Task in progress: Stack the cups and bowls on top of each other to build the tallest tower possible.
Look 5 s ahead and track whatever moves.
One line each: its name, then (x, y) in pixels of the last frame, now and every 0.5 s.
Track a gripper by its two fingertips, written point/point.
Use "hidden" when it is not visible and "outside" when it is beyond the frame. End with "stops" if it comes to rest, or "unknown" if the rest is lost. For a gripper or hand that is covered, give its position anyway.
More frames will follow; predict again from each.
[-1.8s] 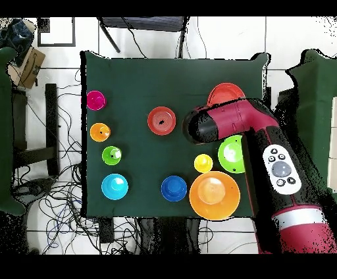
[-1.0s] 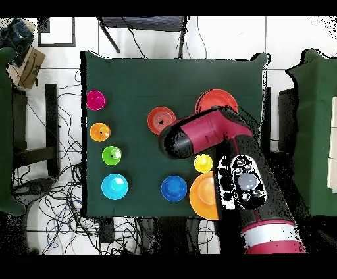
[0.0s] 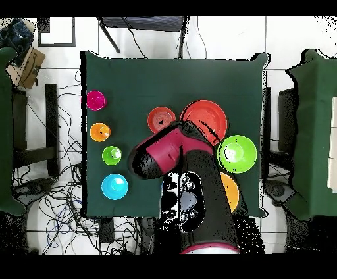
red bowl: (204, 123) (197, 126) (195, 132) (198, 138) (196, 139) (190, 139) (187, 140) (184, 142) (181, 145) (178, 144) (176, 143)
gripper: (182, 131)/(182, 131) (174, 132)/(174, 132) (169, 138)/(169, 138) (175, 143)/(175, 143) (173, 144)/(173, 144) (167, 143)/(167, 143) (165, 145)/(165, 145) (161, 145)/(161, 145) (158, 147)/(158, 147) (154, 145)/(154, 145) (152, 143)/(152, 143)

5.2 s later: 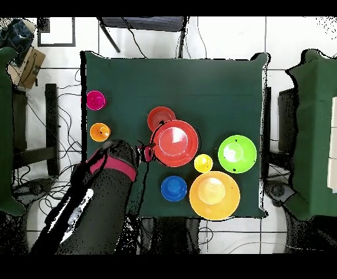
red bowl: (175, 143) (178, 144) (177, 143) (175, 136) (173, 126) (171, 118) (164, 115) (161, 116) (164, 116) (167, 117) (168, 117)
gripper: (153, 143)/(153, 143) (154, 143)/(154, 143) (154, 141)/(154, 141) (151, 133)/(151, 133) (151, 122)/(151, 122) (148, 113)/(148, 113) (142, 110)/(142, 110) (139, 111)/(139, 111) (142, 112)/(142, 112) (144, 113)/(144, 113) (146, 113)/(146, 113)

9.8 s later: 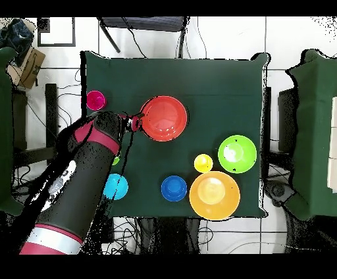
red bowl: (164, 118) (164, 118) (164, 118) (163, 118) (163, 118) (162, 118) (161, 118) (158, 118) (155, 117) (155, 116) (157, 121)
gripper: (142, 113)/(142, 113) (142, 113)/(142, 113) (141, 113)/(141, 113) (141, 113)/(141, 113) (140, 113)/(140, 113) (140, 113)/(140, 113) (139, 113)/(139, 113) (136, 113)/(136, 113) (132, 109)/(132, 109) (132, 110)/(132, 110) (134, 113)/(134, 113)

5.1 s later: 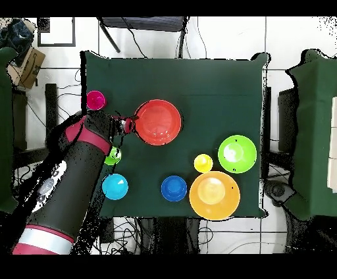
red bowl: (158, 122) (164, 128) (165, 128) (168, 137) (171, 143) stops
gripper: (136, 115)/(136, 115) (142, 120)/(142, 120) (144, 120)/(144, 120) (143, 119)/(149, 121) (142, 119)/(150, 121) (141, 119)/(150, 121) (142, 121)/(151, 123) (147, 125)/(156, 128) (150, 129)/(159, 132) stops

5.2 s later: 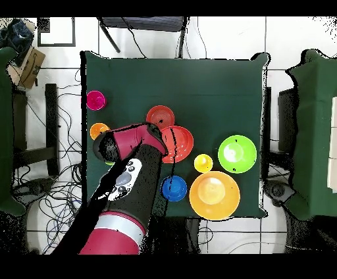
red bowl: (172, 144) (172, 144) (172, 144) (174, 140) (177, 131) (175, 134) (170, 136) (164, 134) (163, 129) (164, 125) (164, 124)
gripper: (151, 128)/(160, 131) (154, 130)/(163, 133) (155, 130)/(164, 132) (154, 127)/(160, 129) (157, 127)/(157, 127) (156, 127)/(156, 127) (151, 129)/(151, 129) (142, 125)/(142, 125) (143, 119)/(143, 119) (145, 116)/(145, 116) (144, 113)/(144, 113)

